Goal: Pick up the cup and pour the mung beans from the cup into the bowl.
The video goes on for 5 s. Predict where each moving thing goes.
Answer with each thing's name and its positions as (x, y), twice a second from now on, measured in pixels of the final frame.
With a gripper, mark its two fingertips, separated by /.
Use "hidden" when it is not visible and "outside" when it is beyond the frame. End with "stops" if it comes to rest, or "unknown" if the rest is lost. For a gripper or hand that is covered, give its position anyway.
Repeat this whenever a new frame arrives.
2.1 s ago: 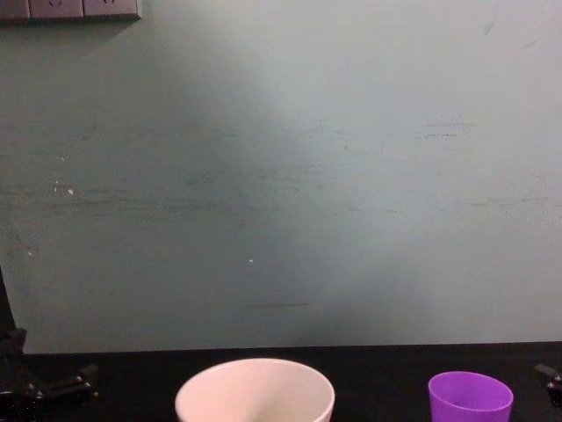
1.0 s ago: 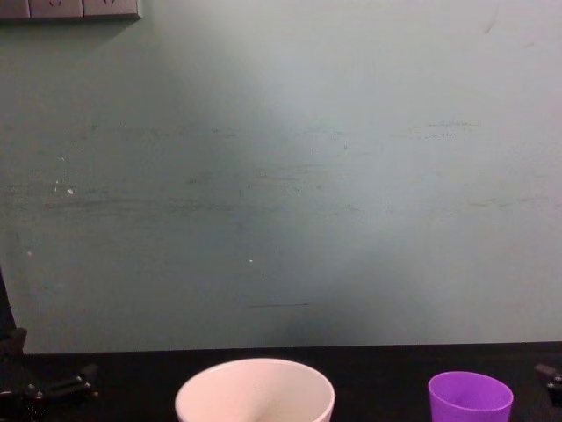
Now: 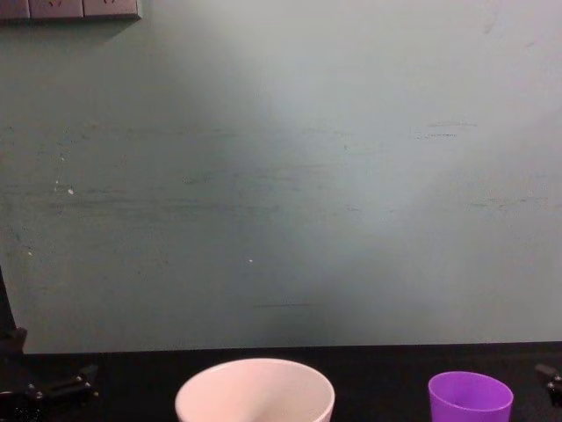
purple plastic cup: (469, 418) (469, 418) (455, 417) (441, 417) (429, 416) (420, 415) (418, 413) (414, 371) (420, 322) (421, 314) (421, 315)
robot's right gripper: (542, 376)/outside (539, 389)/outside outside/(548, 395) outside/(499, 394) outside/(455, 392) outside/(439, 390) (379, 412)/(427, 383) (375, 372)/(415, 349) (384, 296)/(427, 274) stops

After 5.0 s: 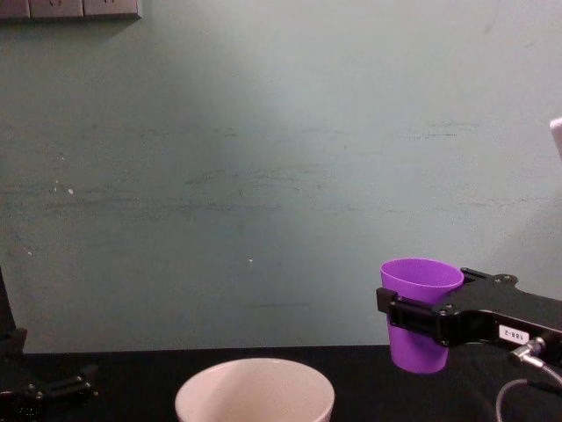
purple plastic cup: (421, 315) (421, 315) (421, 315) (421, 315) (421, 315) (421, 315) (421, 315) (421, 315) (417, 314) (404, 306) (363, 297)
robot's right gripper: (382, 300)/(425, 278) (382, 301)/(425, 279) (382, 301)/(425, 278) (382, 301)/(425, 278) (382, 301)/(425, 279) (382, 301)/(425, 279) (382, 301)/(425, 279) (382, 301)/(425, 278) (382, 301)/(425, 279) (370, 312)/(406, 270) (331, 317)/(355, 264)

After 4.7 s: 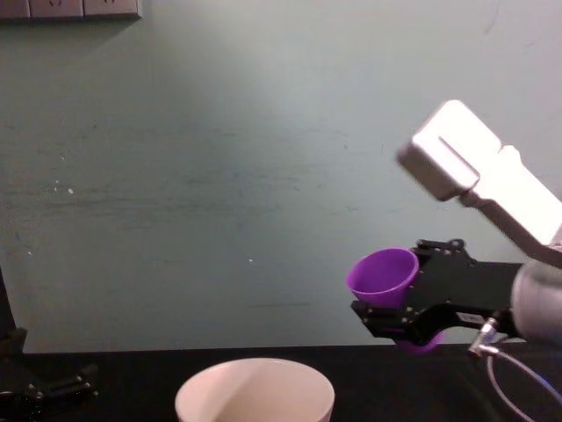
purple plastic cup: (397, 300) (346, 296) (325, 306) (305, 316) (291, 322) (286, 323) stops
mung beans: hidden hidden hidden hidden hidden (287, 345) (281, 345) (279, 347) (277, 350) (273, 350) (271, 350)
robot's right gripper: (361, 309)/(393, 262) (316, 321)/(336, 265) (290, 332)/(297, 271) (280, 354)/(275, 291) (281, 359)/(270, 297) (278, 358)/(264, 298) (275, 355)/(259, 295) stops

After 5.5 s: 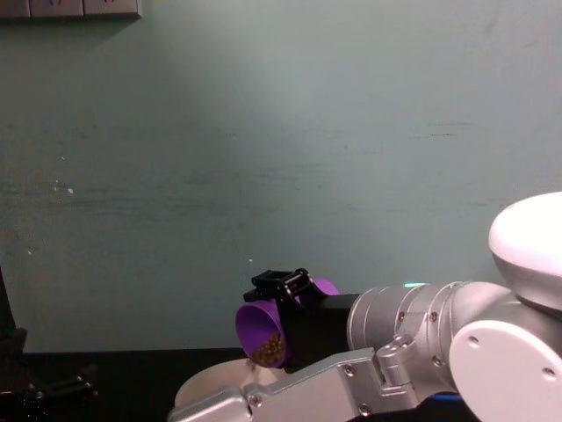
purple plastic cup: (284, 320) (284, 321) (284, 323) (284, 322) (282, 320) (282, 314) (282, 309) (280, 309) (292, 278) (318, 235) (352, 204)
mung beans: (270, 351) (269, 353) (268, 356) (267, 359) (261, 374) hidden hidden hidden hidden hidden hidden
robot's right gripper: (277, 353)/(254, 296) (276, 355)/(252, 299) (277, 356)/(252, 300) (278, 354)/(252, 299) (282, 352)/(244, 306) (285, 343)/(239, 307) (286, 338)/(238, 304) (286, 337)/(237, 305) (287, 315)/(250, 269) (297, 260)/(294, 198) (323, 217)/(349, 161)

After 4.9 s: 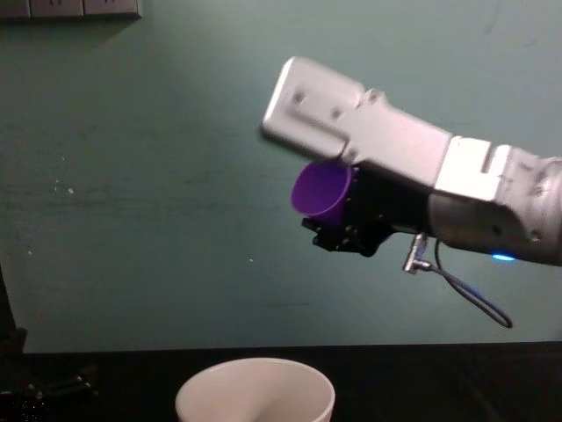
purple plastic cup: (341, 200) (390, 232) (402, 298) (401, 318) (402, 317) (395, 354) (389, 384) (392, 397) stops
robot's right gripper: (312, 222)/(332, 163) (356, 232)/(395, 191) (368, 296)/(410, 272) (363, 307)/(406, 284) (371, 291)/(413, 271) (365, 328)/(404, 312) (355, 372)/(393, 352) (357, 378)/(399, 354) (361, 335)/(414, 311) (425, 272)/(488, 258) (458, 357)/(521, 336)

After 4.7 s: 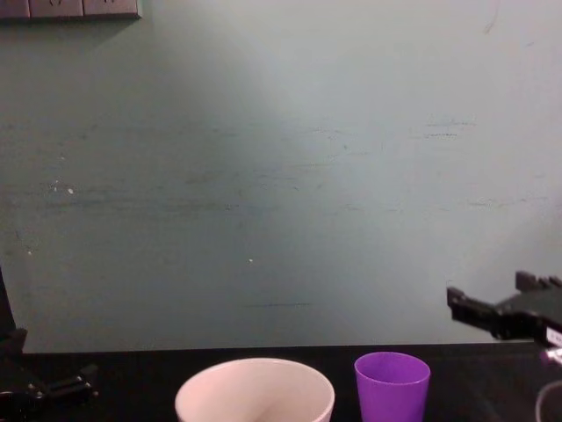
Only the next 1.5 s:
robot's right gripper: (449, 295)/(514, 278) (457, 364)/(519, 342) stops

